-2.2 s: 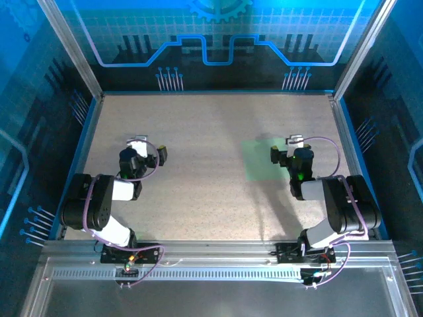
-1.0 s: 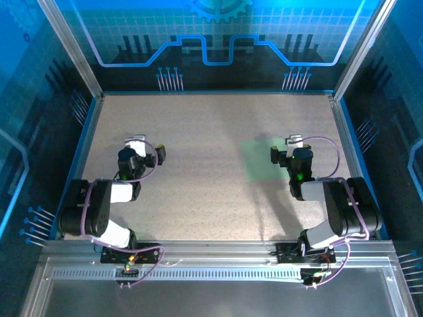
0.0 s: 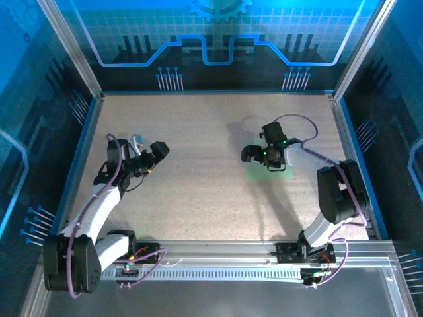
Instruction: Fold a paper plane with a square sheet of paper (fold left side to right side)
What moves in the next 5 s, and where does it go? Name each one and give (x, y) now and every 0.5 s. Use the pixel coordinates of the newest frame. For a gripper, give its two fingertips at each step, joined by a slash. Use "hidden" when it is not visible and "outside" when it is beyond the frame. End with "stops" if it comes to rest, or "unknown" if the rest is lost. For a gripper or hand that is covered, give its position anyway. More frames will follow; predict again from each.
light green paper sheet: (267, 159) (261, 164) (242, 176) (231, 182) (231, 182) (231, 182) (231, 182) (231, 180) (227, 181) (231, 180) (230, 161)
robot's left gripper: (156, 161)/(169, 149) (156, 167)/(168, 153) (156, 168)/(169, 155) (158, 171)/(170, 157) (189, 178)/(197, 173) (214, 186)/(222, 184) (214, 187)/(222, 186) (215, 187)/(222, 185) (215, 186)/(223, 185) (193, 163)/(205, 159) (188, 150)/(194, 148)
robot's right gripper: (245, 158)/(266, 162) (233, 163)/(254, 168) (211, 181)/(232, 186) (201, 183)/(222, 188) (227, 164)/(249, 168) (236, 166)/(258, 167) (233, 169)/(255, 169) (229, 173)/(250, 172) (234, 177)/(242, 177) (236, 172)/(241, 172) (230, 154)/(233, 155)

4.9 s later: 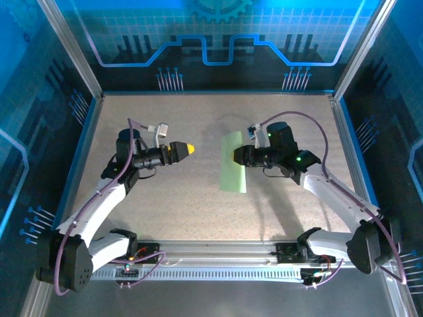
light green paper sheet: (233, 162) (222, 156) (212, 153) (215, 157) (217, 169) (215, 182) (214, 184) (215, 184) (220, 183) (223, 183) (224, 184)
robot's left gripper: (185, 151)/(194, 149) (198, 154)/(202, 153) (205, 155)/(206, 155) (204, 156)/(205, 156) (203, 162)/(204, 162) (198, 178)/(199, 177) (196, 178)/(197, 178) (197, 175)/(202, 172) (214, 174)/(221, 170) (225, 177)/(228, 176) (228, 179)/(228, 179)
robot's right gripper: (232, 156)/(235, 156) (222, 148)/(223, 148) (218, 147)/(220, 147) (225, 151)/(228, 151) (229, 154)/(238, 156) (238, 174)/(245, 176) (239, 185)/(239, 185) stops

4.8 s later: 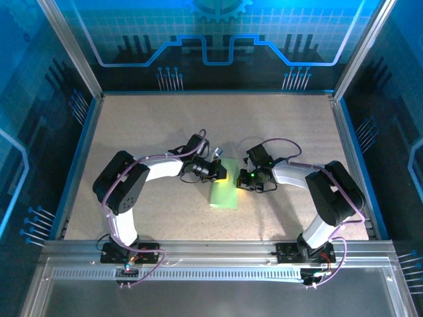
robot's left gripper: (228, 179)/(228, 178) (227, 179)/(228, 179) (227, 179)/(228, 178) (227, 178)/(229, 177) (213, 173)/(224, 172) (212, 185)/(224, 184) stops
robot's right gripper: (238, 187)/(238, 187) (240, 181)/(243, 182) (232, 179)/(236, 181) (230, 183)/(231, 183) (234, 186)/(234, 186) (234, 185)/(234, 185) (235, 186)/(238, 187) (247, 178)/(253, 180) (250, 181)/(256, 183) stops

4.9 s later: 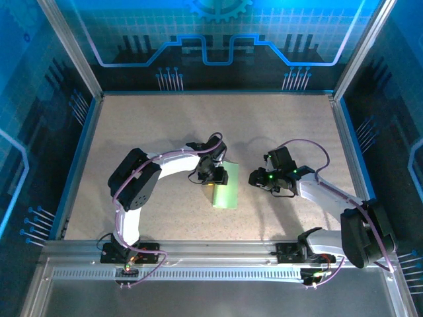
robot's left gripper: (215, 185)/(224, 185) (215, 185)/(224, 185) (215, 185)/(224, 185) (215, 185)/(224, 185) (214, 184)/(224, 184) (214, 167)/(222, 167) (223, 183)/(224, 183) (218, 188)/(219, 188) (210, 186)/(211, 186) (220, 187)/(220, 187) (219, 189)/(219, 189)
robot's right gripper: (251, 181)/(257, 183) (250, 183)/(256, 185) (243, 185)/(248, 187) (235, 186)/(235, 186) (232, 189)/(232, 189) stops

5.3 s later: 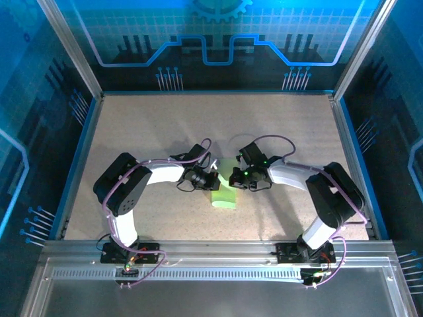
robot's left gripper: (219, 189)/(219, 189) (219, 189)/(219, 189) (218, 189)/(219, 189) (211, 198)/(212, 198) (208, 204)/(208, 204) (214, 196)/(215, 196) (211, 201)/(211, 201) (207, 199)/(207, 200) (216, 186)/(216, 186) stops
robot's right gripper: (231, 185)/(231, 185) (222, 175)/(223, 175) (222, 176)/(222, 176) (221, 176)/(221, 176) (220, 175)/(221, 175) (220, 175)/(220, 175) (220, 174)/(220, 174) (220, 174)/(220, 174) (220, 174)/(220, 174) (223, 172)/(223, 173) (229, 188)/(230, 188)

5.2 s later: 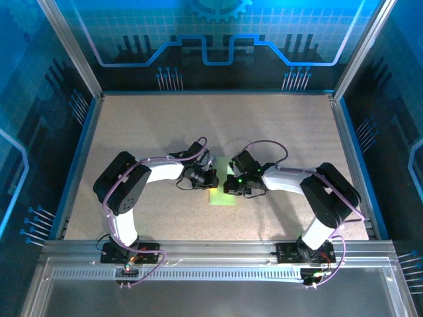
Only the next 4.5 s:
robot's left gripper: (217, 188)/(217, 188) (218, 187)/(218, 187) (220, 182)/(221, 182) (219, 183)/(219, 182) (219, 178)/(220, 178) (220, 169)/(221, 169) (221, 160)/(221, 159) (223, 156)/(223, 156) (219, 148)/(219, 148) (204, 153)/(205, 153)

